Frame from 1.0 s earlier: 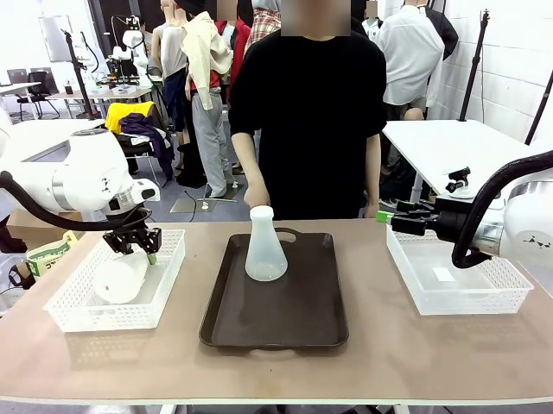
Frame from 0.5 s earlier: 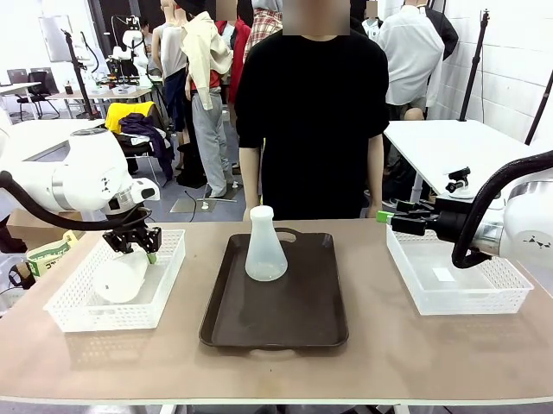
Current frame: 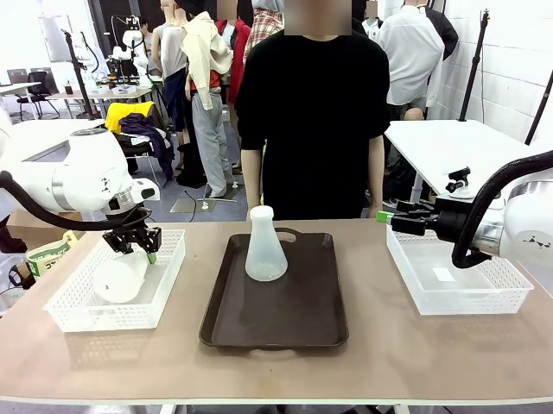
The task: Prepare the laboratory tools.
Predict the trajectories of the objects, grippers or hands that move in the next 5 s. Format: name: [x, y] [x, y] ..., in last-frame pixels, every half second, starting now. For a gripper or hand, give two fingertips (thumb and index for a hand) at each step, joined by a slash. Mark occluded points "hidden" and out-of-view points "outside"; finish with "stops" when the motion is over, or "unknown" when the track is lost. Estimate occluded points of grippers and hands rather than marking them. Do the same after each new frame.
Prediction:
translucent white conical flask: [122, 276] [122, 276] [114, 259] [109, 248] [107, 242] [104, 237] [131, 207] [164, 173] [166, 183] [205, 215] [251, 269]
hand on the left: [258, 228]/[252, 236] [258, 228]/[252, 236] [259, 228]/[253, 236] [259, 227]/[253, 236] [258, 227]/[252, 235] [258, 226]/[252, 235] [251, 227]/[245, 236] [243, 228]/[236, 237] [239, 229]/[232, 238] [237, 229]/[230, 239] [235, 230]/[228, 240]
hand on the right: [368, 223]/[372, 232] [369, 223]/[373, 232] [373, 218]/[378, 228] [360, 216]/[364, 228] [337, 214]/[338, 230] [313, 212]/[311, 233] [307, 213]/[305, 235] [304, 214]/[305, 236] [303, 216]/[306, 238] [306, 215]/[309, 237] [312, 213]/[316, 236]
robot's left gripper: [153, 262]/[135, 262] [153, 262]/[135, 262] [151, 251]/[134, 251] [136, 224]/[118, 223] [135, 218]/[116, 218] [136, 219]/[118, 219] [170, 164]/[156, 167] [187, 139]/[180, 142] [189, 150]/[183, 152] [226, 181]/[224, 175] [277, 242]/[276, 228]

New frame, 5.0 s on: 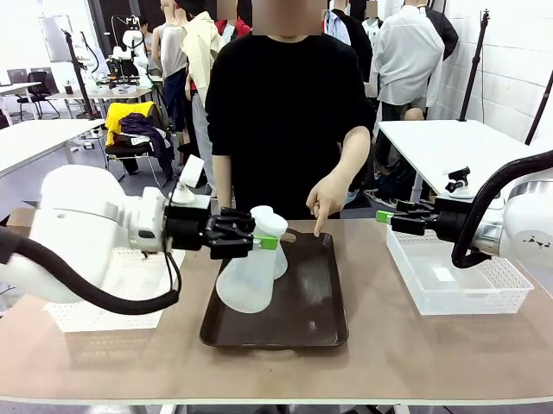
translucent white conical flask: [251, 269] [271, 267] [273, 278] [273, 281] [265, 283] stops
hand on the right: [312, 213]/[316, 236] [308, 212]/[311, 236] [314, 210]/[317, 229] [335, 212]/[340, 220] [340, 223]/[344, 232] stops
robot's left gripper: [277, 242]/[276, 228] [294, 241]/[291, 229] [299, 258]/[295, 246] [301, 259]/[297, 246] [289, 268]/[284, 245] [279, 277]/[275, 252] [264, 278]/[259, 255] [258, 277]/[253, 255] stops

